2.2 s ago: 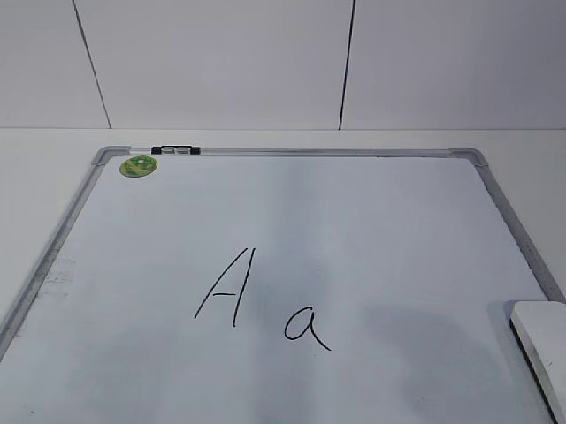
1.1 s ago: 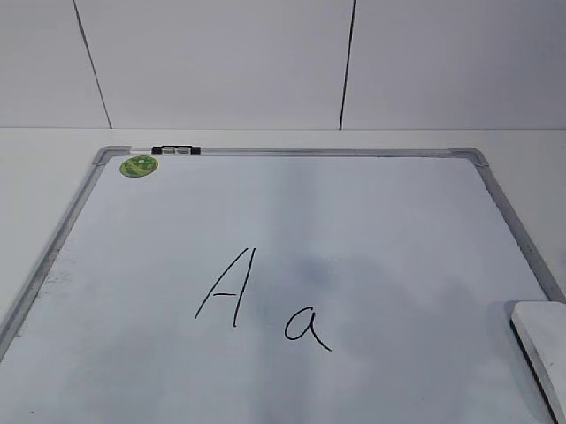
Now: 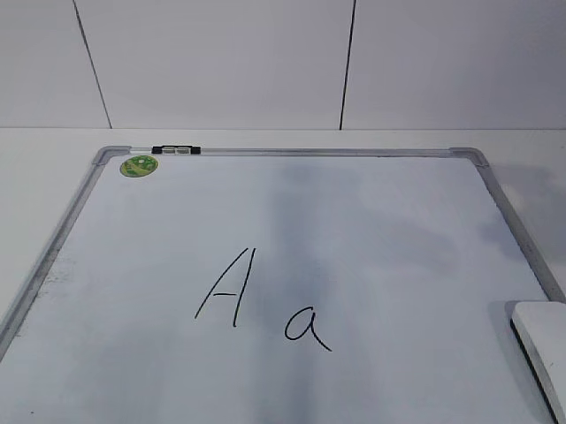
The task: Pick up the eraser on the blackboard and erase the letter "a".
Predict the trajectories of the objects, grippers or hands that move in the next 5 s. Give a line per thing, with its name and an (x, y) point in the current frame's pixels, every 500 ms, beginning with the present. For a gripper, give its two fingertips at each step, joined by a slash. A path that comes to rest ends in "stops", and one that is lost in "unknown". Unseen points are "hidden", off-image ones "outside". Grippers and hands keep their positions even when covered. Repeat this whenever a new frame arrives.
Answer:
right gripper: outside outside outside outside (551, 354)/(564, 351) (547, 374)/(564, 371) (545, 370)/(564, 366) (543, 368)/(564, 363) (539, 370)/(564, 365) (534, 380)/(564, 374) (535, 384)/(564, 377)

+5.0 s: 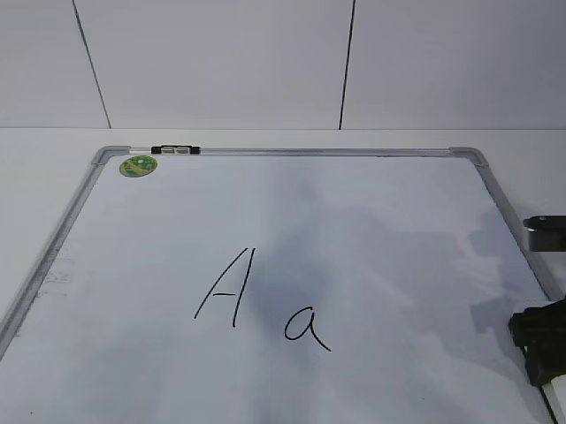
white board eraser: (562, 367) (562, 367) (563, 363) (560, 335) (535, 283) (499, 265) (514, 270) (516, 271) (516, 269) (519, 262) (521, 264)
right gripper: (535, 384)/(564, 377) (535, 384)/(564, 377) (535, 380)/(564, 371) (531, 346)/(564, 338) (499, 295)/(562, 286) (464, 285)/(547, 267) (479, 292)/(564, 271) (481, 292)/(564, 271) (480, 291)/(564, 269) (485, 286)/(564, 264) (486, 288)/(564, 266)

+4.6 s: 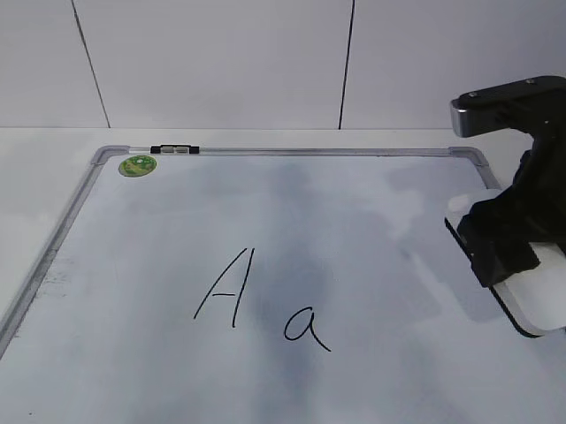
white board eraser: (520, 261) (521, 264) (519, 268) (516, 272) (515, 273) (512, 273) (452, 271) (398, 280) (379, 297) (370, 310) (364, 315)
left gripper: outside (14, 258)/(0, 260) (24, 257)/(4, 260) (36, 266)/(12, 270) (39, 274)/(21, 276) (40, 276)/(27, 277) stops
right gripper: (486, 285)/(564, 263) (486, 288)/(564, 266) (483, 291)/(564, 269) (480, 293)/(564, 271) (479, 294)/(564, 272) (477, 295)/(560, 271) (422, 292)/(493, 262) (374, 302)/(435, 267) (357, 320)/(416, 283) (348, 332)/(406, 296) (344, 338)/(400, 302)

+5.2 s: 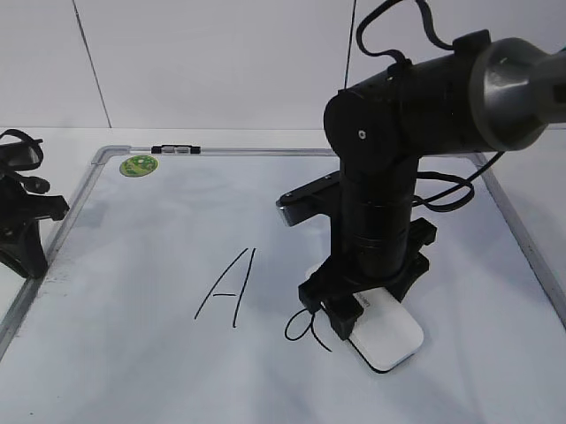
white board eraser: (363, 316) (346, 327) (317, 360) (353, 290) (397, 219) (465, 194) (534, 169) (549, 185) (538, 215) (515, 225) (511, 233)
right gripper: (343, 338)/(399, 303) (326, 354)/(381, 312) (299, 393)/(353, 342) (330, 323)/(390, 274) (369, 253)/(433, 212) (435, 216)/(492, 192) (501, 179)/(552, 172) (514, 192)/(564, 188) (506, 221)/(564, 217) (484, 231)/(549, 224) (480, 238)/(544, 233)

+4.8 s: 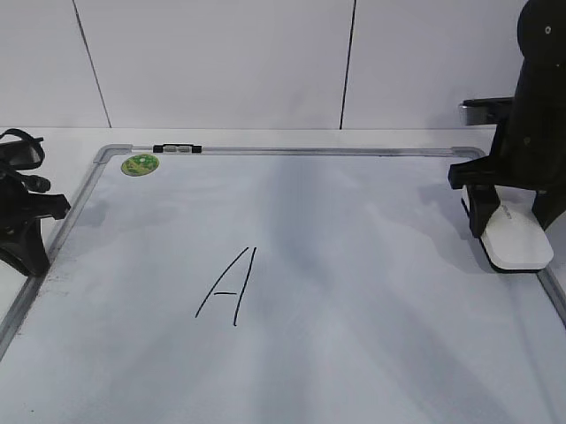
white board eraser: (508, 231) (516, 237) (516, 240) (516, 243) (514, 243) stops
right gripper: (477, 237)/(541, 231) (486, 240)/(551, 237) (486, 244)/(551, 240) (486, 248)/(552, 244) (483, 248)/(549, 245) (479, 247)/(545, 245) (480, 248)/(545, 245) (481, 248)/(546, 246) (473, 196)/(531, 196) (458, 155)/(511, 160) (452, 137)/(506, 144)

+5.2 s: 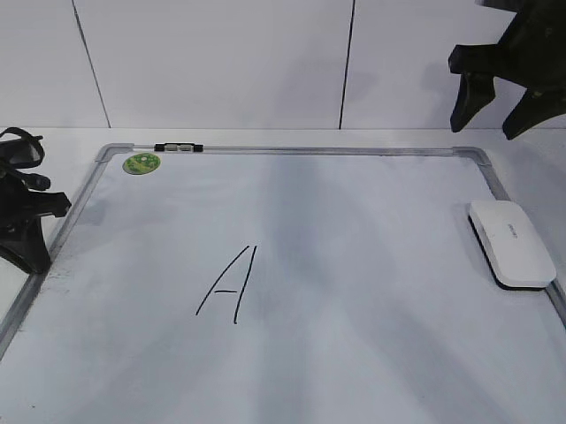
left gripper: (43, 272)/(31, 274) (42, 242)/(25, 245) (31, 193)/(16, 196) (0, 103)/(0, 106) outside outside outside outside outside outside outside
right gripper: (455, 132)/(508, 139) (453, 131)/(506, 139) (459, 117)/(513, 126) (486, 72)/(545, 81) outside outside outside outside outside outside outside

